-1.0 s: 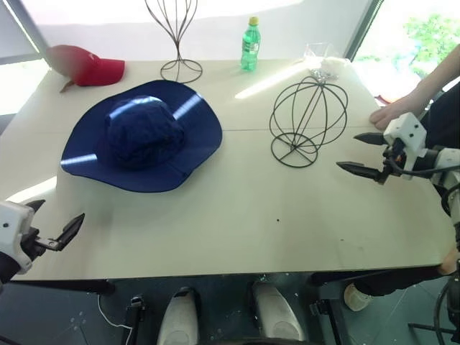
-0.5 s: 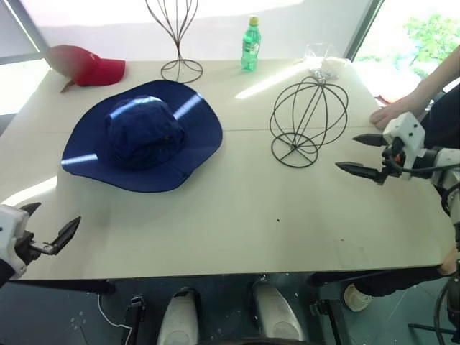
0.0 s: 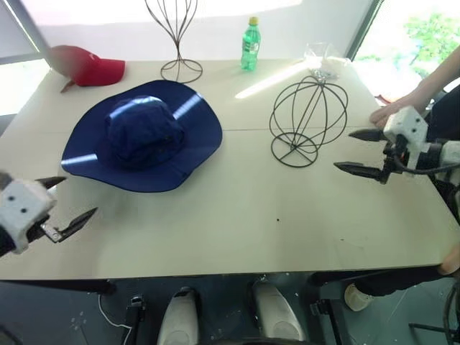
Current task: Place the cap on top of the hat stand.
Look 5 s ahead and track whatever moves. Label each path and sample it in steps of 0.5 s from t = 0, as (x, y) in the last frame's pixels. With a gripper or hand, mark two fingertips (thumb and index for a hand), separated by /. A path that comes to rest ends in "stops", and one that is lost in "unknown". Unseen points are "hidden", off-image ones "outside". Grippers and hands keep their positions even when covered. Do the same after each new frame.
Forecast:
navy blue wide-brim hat: (142, 136) (145, 135) (147, 134) (158, 125) (206, 100) (265, 70) (320, 42) (351, 66) (340, 118) (330, 134) (329, 141)
left gripper: (67, 178)/(98, 208) (100, 161)/(114, 191) (128, 157)/(126, 178) (132, 152)/(132, 161) (188, 103)/(187, 109) (255, 39)/(254, 45) (309, 34)/(307, 41) (308, 82)/(306, 87) (288, 129)/(286, 133) (281, 139)/(279, 144) (275, 154)/(273, 158)
right gripper: (348, 134)/(333, 164) (334, 141)/(325, 179) (324, 153)/(318, 197) (333, 147)/(325, 191) (368, 146)/(350, 187) (408, 143)/(378, 181) (436, 156)/(395, 187) (441, 161)/(405, 188) (452, 164)/(420, 186) (458, 164)/(432, 184) (459, 166)/(436, 186)
human hand on the left: (392, 129)/(375, 125) (395, 129)/(378, 126) (400, 131)/(381, 128) (404, 132)/(384, 129) (407, 134)/(386, 130) (411, 136)/(389, 132) (415, 138)/(392, 133) (415, 138)/(392, 133) outside (417, 139)/(395, 134) (429, 137)/(404, 131)

